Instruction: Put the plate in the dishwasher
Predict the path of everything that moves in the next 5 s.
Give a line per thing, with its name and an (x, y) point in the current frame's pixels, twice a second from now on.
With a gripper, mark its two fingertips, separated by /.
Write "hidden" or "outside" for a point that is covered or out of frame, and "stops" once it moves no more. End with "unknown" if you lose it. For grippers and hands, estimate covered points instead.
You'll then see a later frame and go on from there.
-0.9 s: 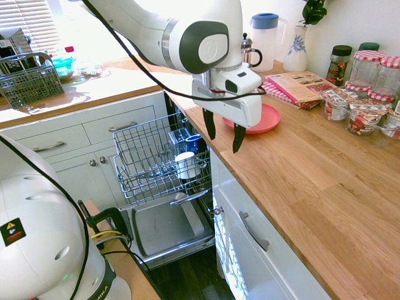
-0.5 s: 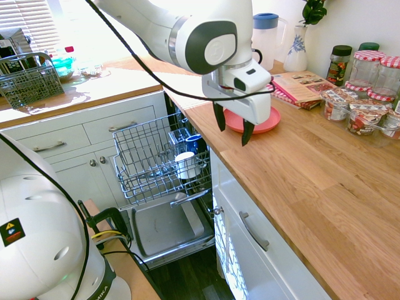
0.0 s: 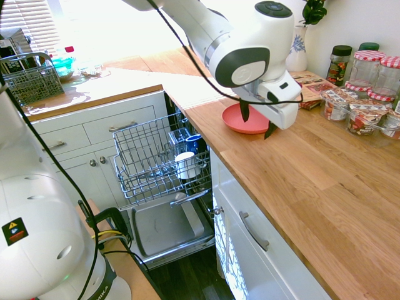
red plate: (251, 118) (251, 118) (251, 118) (249, 117) (242, 112) (176, 77) (149, 102) (151, 129) (149, 137) (148, 145) (147, 149)
robot gripper: (246, 121)/(265, 139) (252, 117)/(269, 135) (256, 121)/(266, 134) (259, 127)/(263, 133) (260, 117)/(261, 122) (191, 66)/(193, 68) (157, 85)/(159, 85) (151, 110)/(154, 109) (147, 119)/(150, 118) (142, 128)/(147, 126) (139, 133)/(144, 131)

